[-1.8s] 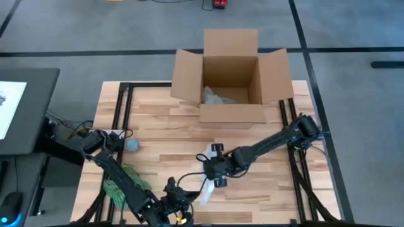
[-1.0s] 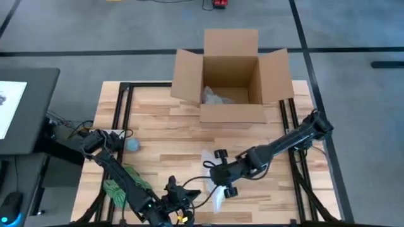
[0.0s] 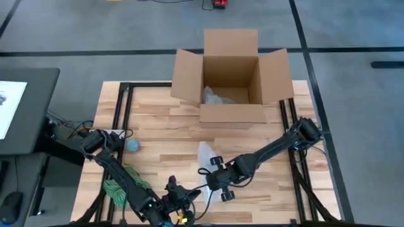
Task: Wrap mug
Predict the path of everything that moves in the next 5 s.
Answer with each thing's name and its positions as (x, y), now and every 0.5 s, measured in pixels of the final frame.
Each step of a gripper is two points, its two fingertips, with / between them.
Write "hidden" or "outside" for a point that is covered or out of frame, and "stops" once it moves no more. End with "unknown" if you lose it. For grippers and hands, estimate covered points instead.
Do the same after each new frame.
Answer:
bubble wrap sheet: (209, 172) (207, 169) (204, 167) (205, 166) (203, 164) (201, 164) (204, 165) (206, 165) (205, 165) (212, 172) (213, 173)
left gripper: (201, 190)/(201, 192) (201, 191)/(201, 192) (201, 191)/(201, 192) (201, 191)/(201, 192) (201, 191)/(202, 192) (201, 194)/(202, 196) (202, 197)/(203, 199) stops
right gripper: (209, 178)/(210, 182) (207, 173)/(208, 177) (205, 168)/(205, 173) (205, 164)/(206, 169) (206, 154)/(209, 171) (202, 151)/(205, 172) (202, 152)/(205, 172) (203, 153)/(205, 172) (202, 157)/(203, 167) (210, 161)/(213, 172) (220, 178)/(234, 193)

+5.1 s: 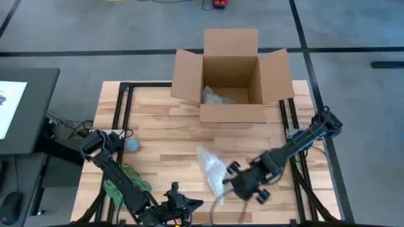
bubble wrap sheet: (213, 172) (212, 173) (214, 173) (218, 172) (220, 137) (222, 101) (222, 90) (219, 102) (218, 102) (219, 106) (220, 106)
cardboard box: (230, 83) (230, 83) (230, 83) (230, 83) (230, 83) (230, 83) (231, 86) (230, 89) (225, 88) (218, 93) (219, 93)
bubble-wrapped mug: (217, 101) (217, 101) (217, 101) (217, 101) (217, 101) (217, 101) (216, 102) (215, 105) (213, 108) (211, 113) (212, 113)
left gripper: (203, 201)/(204, 202) (203, 200)/(204, 202) (203, 200)/(204, 202) (204, 199)/(205, 201) (205, 197)/(206, 199) (206, 194)/(207, 196) (207, 193)/(208, 195) (207, 193)/(208, 195) (209, 195)/(209, 197) (208, 194)/(208, 197) (197, 185)/(198, 188)
right gripper: (222, 182)/(239, 198) (215, 177)/(230, 192) (213, 177)/(224, 188) (218, 183)/(221, 187) (221, 144)/(224, 148) (225, 104)/(226, 109) (225, 89)/(227, 93) (222, 100)/(224, 104) (220, 96)/(223, 105) (220, 96)/(222, 111) (225, 97)/(229, 113)

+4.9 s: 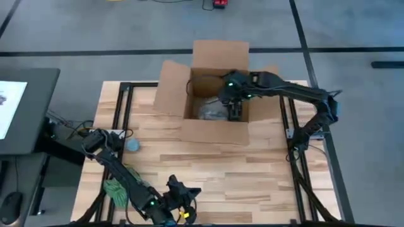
bubble wrap sheet: (220, 106) (222, 104) (223, 103) (223, 102) (223, 101) (222, 101) (218, 100) hidden (227, 99) (227, 100) hidden
left gripper: (201, 188)/(201, 190) (183, 175)/(185, 177) (164, 159)/(166, 160) (159, 136)/(161, 137) (168, 123)/(169, 124) (179, 118)/(181, 119) (192, 113)/(194, 115) (198, 116)/(200, 117) (207, 121)/(208, 122) stops
right gripper: (221, 94)/(224, 110) (243, 110)/(248, 126) (261, 123)/(271, 143) (269, 115)/(279, 140) (274, 104)/(275, 121) (256, 104)/(253, 112) (244, 106)/(243, 114) (250, 107)/(244, 120) (255, 110)/(255, 120) (237, 87)/(237, 93) (220, 86)/(222, 90)

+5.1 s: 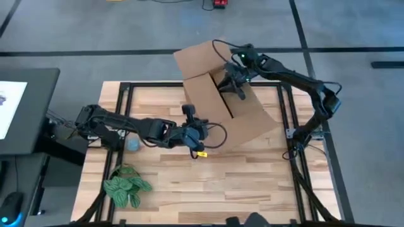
cardboard box: (224, 98) (225, 95) (225, 94) (225, 94) (223, 90) (221, 89) (226, 95) (228, 96) (225, 97) (223, 107) (222, 107)
left gripper: (208, 119)/(209, 121) (205, 114)/(206, 116) (201, 116)/(203, 118) (194, 148)/(194, 149) (207, 129)/(209, 131) (200, 110)/(201, 112) (192, 103)/(194, 105) (191, 102)/(193, 104) (189, 104)/(191, 106) (183, 95)/(185, 97) (188, 85)/(189, 87)
right gripper: (217, 87)/(219, 91) (214, 93)/(218, 96) (209, 95)/(211, 98) (209, 94)/(211, 98) (212, 88)/(213, 92) (216, 80)/(217, 84) (223, 69)/(223, 74) (248, 43)/(246, 48) (251, 45)/(249, 47) (236, 68)/(237, 71) (230, 88)/(232, 91)

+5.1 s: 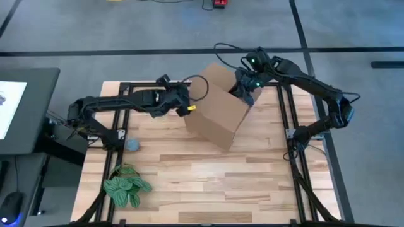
cardboard box: (222, 107) (223, 105) (224, 104) (224, 102) (224, 102) (223, 101) (223, 100) (222, 98) stops
left gripper: (189, 83)/(191, 84) (186, 82)/(187, 84) (188, 84)/(189, 86) (204, 92)/(205, 94) (205, 93)/(205, 95) (203, 91)/(204, 93) (198, 85)/(198, 87) (192, 80)/(193, 81) (190, 77)/(191, 79) stops
right gripper: (229, 92)/(232, 95) (231, 93)/(233, 96) (234, 93)/(236, 96) (238, 89)/(239, 92) (242, 82)/(242, 85) (245, 78)/(246, 81) (245, 81)/(246, 84) (239, 86)/(240, 89) (231, 91)/(233, 93) (221, 84)/(222, 88) (219, 79)/(220, 83)

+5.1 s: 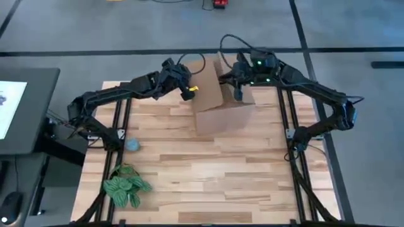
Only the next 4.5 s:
left gripper: (190, 76)/(191, 78) (190, 76)/(191, 78) (190, 76)/(191, 78) (209, 129)/(208, 131) (205, 122)/(205, 124) (203, 121)/(203, 122) (192, 117)/(193, 119) (183, 112)/(184, 114) (181, 108)/(181, 110) (179, 108)/(180, 110)
right gripper: (218, 78)/(220, 83) (220, 78)/(222, 81) (208, 88)/(209, 91) (207, 88)/(208, 90) (205, 84)/(207, 87) stops

